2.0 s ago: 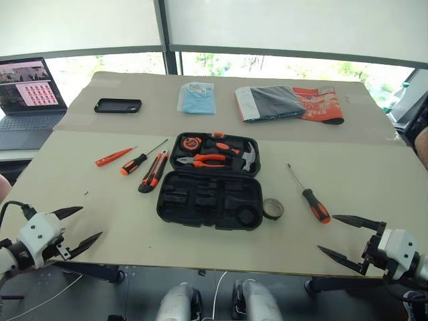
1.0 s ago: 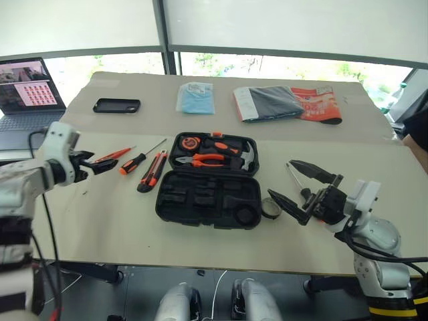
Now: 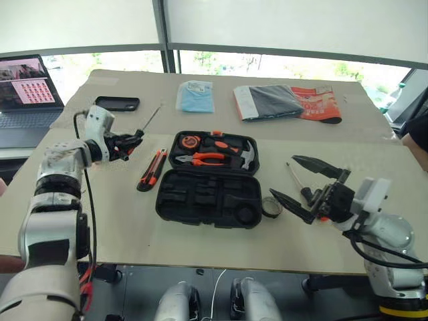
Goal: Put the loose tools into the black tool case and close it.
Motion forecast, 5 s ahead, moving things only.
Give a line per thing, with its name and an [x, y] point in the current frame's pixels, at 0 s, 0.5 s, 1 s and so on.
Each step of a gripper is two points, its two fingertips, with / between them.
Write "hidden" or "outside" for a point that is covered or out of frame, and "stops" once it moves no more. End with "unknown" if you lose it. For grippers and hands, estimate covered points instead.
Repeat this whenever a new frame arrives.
black tool case: [209, 181] [211, 181] [214, 180] [217, 180] [219, 179] [221, 179] [220, 178] [217, 178] stops
small black and orange screwdriver: [138, 135] [207, 173] [205, 176] [206, 178] [208, 178] [210, 178] [208, 178] [205, 178] stops
large black and orange screwdriver: [310, 198] [311, 198] [315, 199] [318, 200] [319, 201] [321, 202] [318, 201] [314, 199] [299, 193] [253, 178] [232, 179]
orange voltage tester pen: [113, 154] [114, 154] [117, 154] [121, 152] [121, 152] [122, 152] [120, 154] [118, 155] [118, 155] [112, 157] [114, 156]
roll of black tape: [272, 207] [272, 207] [276, 208] [279, 209] [280, 209] [282, 209] [280, 209] [277, 207] stops
left gripper: [138, 136]/[142, 140] [203, 169]/[203, 174] [202, 173]/[202, 179] [204, 173]/[205, 179] [208, 169]/[210, 177] [212, 164]/[215, 174] [201, 165]/[202, 189] [199, 185]/[198, 221] [192, 185]/[195, 221] [166, 177]/[178, 205] [156, 179]/[171, 202]
right gripper: [292, 156]/[270, 189] [292, 170]/[278, 203] [288, 169]/[274, 202] [292, 171]/[275, 201] [304, 176]/[285, 203] [317, 181]/[295, 204] [340, 194]/[315, 211] [341, 193]/[319, 207] [310, 193]/[296, 205] [264, 174]/[264, 188] [246, 173]/[246, 187]

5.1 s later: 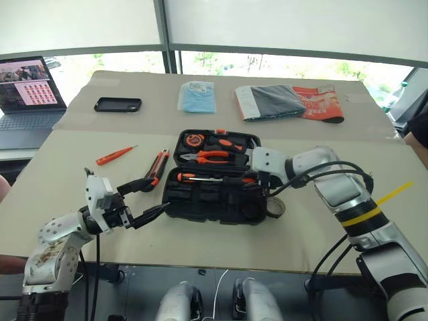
black tool case: [215, 178] [213, 178] [212, 180] [208, 181] [207, 181] [208, 181] [208, 181] [208, 181] [208, 181] [208, 181] [212, 180]
large black and orange screwdriver: [229, 181] [229, 185] [226, 189] [224, 190] [223, 190] [224, 191] [226, 191] [226, 191] [226, 191] [226, 191] [230, 191]
orange voltage tester pen: [114, 155] [112, 156] [111, 156] [110, 158] [108, 159] [109, 158] [110, 157] [114, 154] [123, 149] [132, 144] [170, 178]
left gripper: [154, 179]/[170, 203] [157, 174]/[172, 198] [155, 174]/[171, 197] [152, 179]/[168, 202] [134, 176]/[152, 194] [109, 165]/[129, 177] [83, 155]/[106, 161] [98, 150]/[116, 156] [112, 146]/[125, 153] [126, 142]/[133, 149] [164, 175]/[165, 183]
right gripper: [243, 174]/[243, 187] [241, 179]/[240, 192] [227, 170]/[226, 183] [220, 183]/[217, 190] [231, 182]/[224, 192] [254, 174]/[242, 192] [278, 167]/[259, 192] [285, 164]/[265, 192] [288, 166]/[269, 195] [291, 169]/[272, 199] [287, 168]/[271, 201]

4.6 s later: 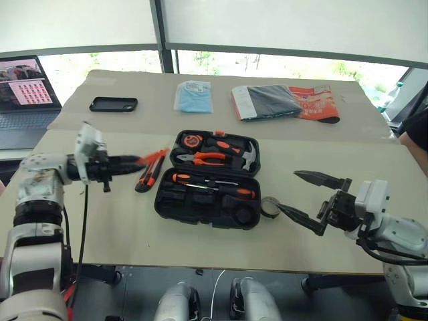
orange voltage tester pen: [146, 160] [176, 182] [192, 190] [195, 190] [196, 191] [198, 192] [197, 192] [191, 192] [195, 191] stops
left gripper: [141, 158]/[144, 166] [169, 179]/[170, 187] [185, 185]/[185, 195] [188, 183]/[187, 194] [193, 184]/[192, 193] [201, 187]/[200, 191] [203, 187]/[201, 190] [172, 158]/[174, 168] [89, 191]/[108, 198] [120, 171]/[141, 179] [147, 166]/[166, 171]
right gripper: [294, 172]/[276, 204] [285, 167]/[269, 200] [281, 166]/[266, 198] [280, 170]/[264, 200] [279, 174]/[263, 202] [278, 178]/[261, 204] [278, 180]/[262, 205] [284, 186]/[269, 215] [285, 186]/[269, 216] [280, 166]/[266, 199] [276, 158]/[262, 191]

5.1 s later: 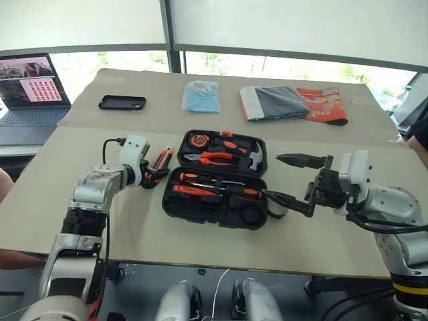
orange and black utility knife: [158, 169] [173, 170] [198, 194] [205, 206] [204, 205] [206, 206] [208, 206] [208, 208] [208, 211] [211, 211] [212, 210]
left gripper: [151, 167]/[169, 171] [169, 166]/[173, 177] [195, 186]/[194, 205] [201, 196]/[201, 217] [200, 197]/[200, 217] [202, 197]/[201, 217] [204, 197]/[203, 217] [212, 189]/[208, 215] [215, 194]/[211, 210] [216, 202]/[214, 207] [220, 201]/[218, 205]
right gripper: [276, 157]/[261, 191] [281, 167]/[269, 201] [290, 184]/[280, 219] [297, 190]/[284, 224] [297, 189]/[284, 222] [295, 188]/[282, 221] [293, 187]/[279, 220] [292, 186]/[278, 218] [290, 186]/[274, 216] stops

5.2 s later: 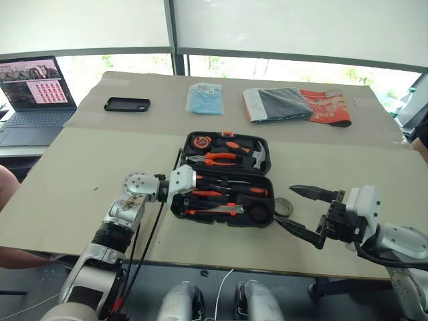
roll of black tape: [283, 208] [283, 208] [284, 209] [279, 207] [279, 207] [280, 207] [286, 205] [269, 207] [259, 210] [257, 213] [255, 211]
left gripper: [222, 201]/[220, 205] [221, 201]/[219, 205] [223, 199]/[222, 204] [179, 186]/[178, 211] [186, 187]/[186, 218] [192, 188]/[193, 223] [197, 192]/[197, 227] [196, 197]/[195, 232] [185, 191]/[187, 220] [158, 173]/[167, 187] [168, 171]/[172, 173]
right gripper: [289, 187]/[273, 216] [289, 187]/[273, 216] [290, 189]/[274, 217] [350, 220]/[328, 243] [311, 212]/[299, 237] [277, 207]/[274, 227] [284, 210]/[280, 215] [268, 212]/[264, 218] [264, 204]/[260, 210] [278, 179]/[275, 186] [262, 177]/[263, 180]

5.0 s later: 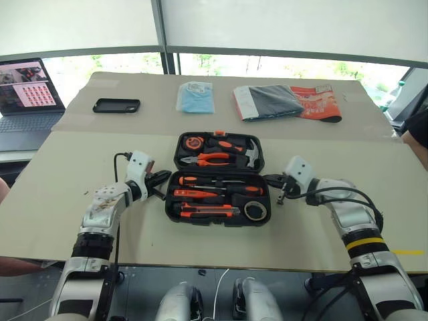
black tool case: [218, 180] [219, 195] [219, 196] [219, 197] [220, 188] [223, 175] [217, 186] [215, 216] [216, 216] [214, 198] [212, 185]
small black and orange screwdriver: [204, 181] [204, 196] [205, 196] [205, 197] [205, 192] [207, 187] [202, 185] hidden hidden hidden hidden
large black and orange screwdriver: [234, 190] [236, 207] [236, 207] [236, 208] [236, 202] [238, 192] [231, 193] hidden hidden hidden hidden
orange voltage tester pen: [197, 194] [195, 210] [195, 210] [195, 211] [197, 206] [201, 199] [195, 190] hidden hidden hidden hidden
orange and black utility knife: [207, 211] [205, 229] [205, 229] [205, 230] [207, 223] [212, 213] [206, 198] hidden hidden hidden hidden
roll of black tape: [255, 211] [257, 232] [256, 233] [257, 235] [259, 226] [263, 211] [257, 204] hidden hidden hidden hidden
left gripper: [168, 171]/[172, 173] [174, 183]/[178, 185] [150, 174]/[166, 180] [175, 166]/[180, 170] [178, 157]/[181, 161] [173, 146]/[177, 150] [165, 167]/[169, 171] [142, 187]/[150, 203] [170, 160]/[171, 163] [165, 176]/[166, 180] [162, 189]/[163, 193]
right gripper: [262, 177]/[263, 180] [265, 193]/[265, 196] [290, 176]/[276, 189] [269, 175]/[266, 181] [262, 170]/[262, 174] [265, 157]/[265, 162] [275, 185]/[267, 191] [297, 195]/[289, 221] [281, 262]/[281, 265] [260, 222]/[260, 225] [246, 193]/[246, 195]

